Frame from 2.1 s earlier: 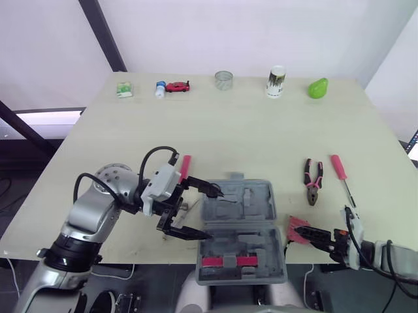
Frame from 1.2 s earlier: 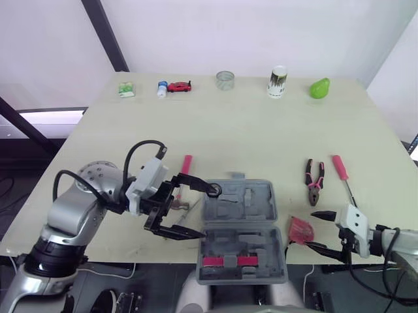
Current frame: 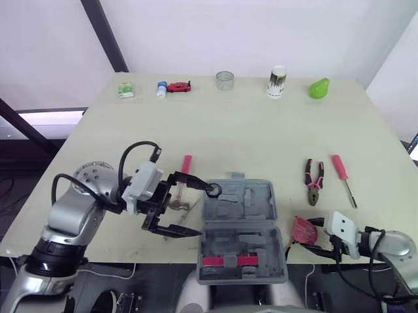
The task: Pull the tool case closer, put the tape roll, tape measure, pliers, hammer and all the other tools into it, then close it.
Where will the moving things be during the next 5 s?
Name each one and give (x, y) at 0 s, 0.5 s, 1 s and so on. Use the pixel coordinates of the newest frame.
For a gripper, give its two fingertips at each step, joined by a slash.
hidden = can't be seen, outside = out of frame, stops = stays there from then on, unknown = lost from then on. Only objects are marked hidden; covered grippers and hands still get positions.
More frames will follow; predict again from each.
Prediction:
pink tape measure: (304, 231) (293, 199) (262, 190) (261, 193) (258, 191) stops
left gripper: (214, 189)/(202, 233) (195, 178)/(193, 217) (180, 175)/(183, 210) (181, 176)/(184, 212) (187, 177)/(189, 213) (190, 177)/(192, 213) (192, 176)/(194, 212) (191, 174)/(193, 210) (181, 175)/(187, 208) (172, 176)/(181, 206) (147, 188)/(161, 212)
right gripper: (298, 243)/(304, 220) (291, 211)/(293, 187) (264, 201)/(265, 183) (261, 202)/(262, 185) (259, 200)/(261, 182) (263, 194)/(269, 172) (254, 188)/(257, 175) (254, 188)/(259, 176) (262, 182)/(268, 170) (269, 175)/(277, 164) (307, 192)/(319, 183)

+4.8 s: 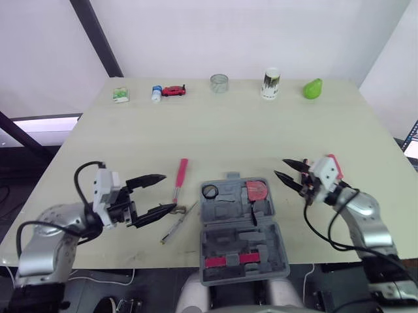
pink and black pliers: (309, 181) (309, 181) (309, 181) (309, 181) (309, 181) (309, 181) (308, 181) (309, 177) (278, 185) (247, 197) (234, 207)
left gripper: (167, 176)/(177, 205) (118, 205)/(137, 222) (105, 215)/(126, 229) (137, 191)/(153, 213) (178, 170)/(185, 201) (199, 170)/(198, 207) (208, 171)/(203, 213) (198, 174)/(195, 214) (184, 176)/(181, 215) (172, 181)/(170, 218) (165, 186)/(163, 223)
right gripper: (274, 171)/(282, 160) (356, 224)/(374, 217) (376, 240)/(404, 235) (339, 215)/(365, 205) (306, 190)/(323, 188) (296, 187)/(315, 188) (300, 190)/(313, 190) (308, 187)/(317, 185) (286, 195)/(290, 187) (259, 203)/(260, 193) (246, 207)/(246, 199)

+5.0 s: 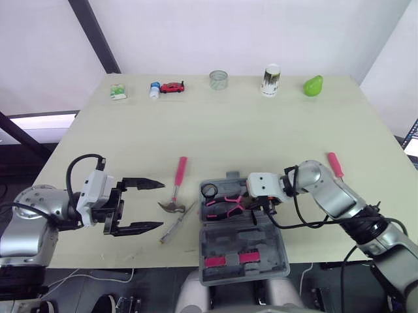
left gripper: (165, 186)/(163, 223) (166, 184)/(164, 221) (169, 184)/(166, 221) (172, 186)/(169, 223) (173, 189)/(170, 228) (165, 194)/(165, 229) (150, 199)/(157, 229) (135, 203)/(148, 229) (115, 219)/(134, 238) (114, 228)/(133, 247) (151, 211)/(163, 239)
right gripper: (246, 207)/(246, 199) (244, 211)/(244, 203) (234, 212)/(235, 195) (232, 205)/(232, 195) (234, 203)/(234, 200) (254, 203)/(254, 200) (287, 202)/(288, 199) (320, 201)/(322, 199) (357, 226)/(375, 222) (360, 232)/(387, 224) (311, 217)/(330, 198)

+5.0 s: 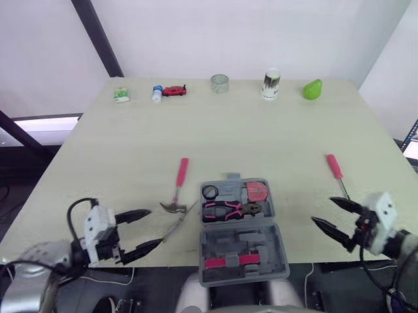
pink tape measure: (256, 192) (256, 192) (256, 192) (256, 192) (256, 192) (257, 191) (261, 188) (261, 178) (258, 175) (255, 173) (253, 172)
pink and black pliers: (230, 211) (230, 211) (230, 211) (230, 211) (230, 211) (232, 209) (234, 204) (234, 192) (232, 189) (229, 188) (228, 187)
grey tool case: (240, 230) (240, 230) (240, 230) (240, 230) (240, 230) (240, 229) (241, 224) (240, 210) (237, 207) (235, 205) (234, 203)
black tape roll: (209, 192) (209, 192) (209, 192) (209, 192) (209, 192) (210, 191) (214, 185) (216, 173) (214, 171) (212, 171) (210, 170)
left gripper: (151, 211)/(163, 239) (171, 221)/(176, 234) (186, 228)/(186, 230) (193, 227)/(193, 229) (201, 226)/(201, 228) (206, 224)/(206, 226) (209, 216)/(209, 218) (210, 202)/(210, 204) (207, 198)/(207, 200) stops
right gripper: (311, 217)/(330, 198) (291, 219)/(298, 211) (275, 221)/(275, 219) (271, 221)/(271, 220) (269, 221)/(269, 220) (270, 220)/(270, 219) (271, 218)/(271, 217) (269, 207)/(269, 205) (266, 203)/(266, 202) (264, 201)/(264, 200) (263, 199)/(263, 198)

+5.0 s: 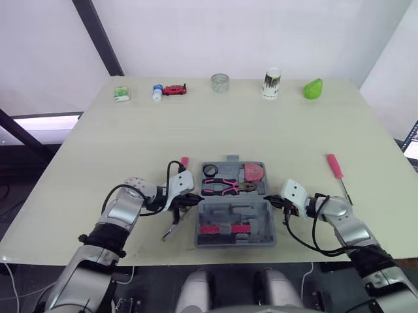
left gripper: (204, 198)/(204, 200) (203, 197)/(203, 199) (201, 198)/(201, 200) (200, 200)/(200, 202) (200, 199)/(200, 201) (199, 199)/(199, 201) (199, 199)/(199, 201) (199, 199)/(199, 201) (191, 197)/(191, 199) (171, 181)/(172, 183) (106, 205)/(126, 213)
right gripper: (263, 199)/(263, 198) (261, 197)/(261, 196) (260, 198)/(260, 197) (259, 199)/(259, 198) (258, 197)/(258, 195) (258, 198)/(258, 197) (258, 198)/(258, 197) (258, 198)/(258, 197) (267, 197)/(268, 195) (300, 190)/(301, 188) (367, 214)/(384, 211)

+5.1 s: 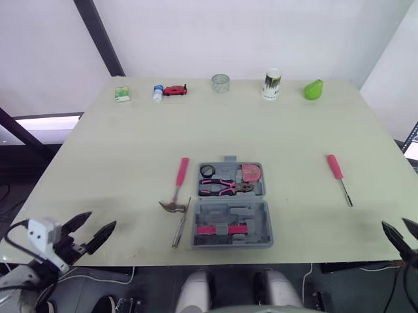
clear tester screwdriver: (181, 224) (181, 224) (181, 224) (181, 224) (181, 224) (182, 223) (178, 222) (175, 226) (171, 203) (183, 193) (202, 195)
left gripper: (91, 212)/(116, 222) (74, 228)/(101, 235) (81, 217)/(106, 227) (135, 219)/(159, 229) (155, 222)/(181, 226) (159, 219)/(186, 221) (176, 217)/(180, 217) (174, 222)/(178, 223) (173, 202)/(176, 204) (187, 191)/(189, 194) (209, 194)/(210, 197)
right gripper: (382, 221)/(402, 218) (406, 243)/(417, 240) (389, 228)/(417, 224) (331, 224)/(348, 203) (302, 226)/(311, 193) (293, 223)/(300, 187) (289, 223)/(297, 186) (287, 228)/(293, 190) (285, 232)/(290, 193) (286, 226)/(292, 189) (287, 222)/(296, 187)

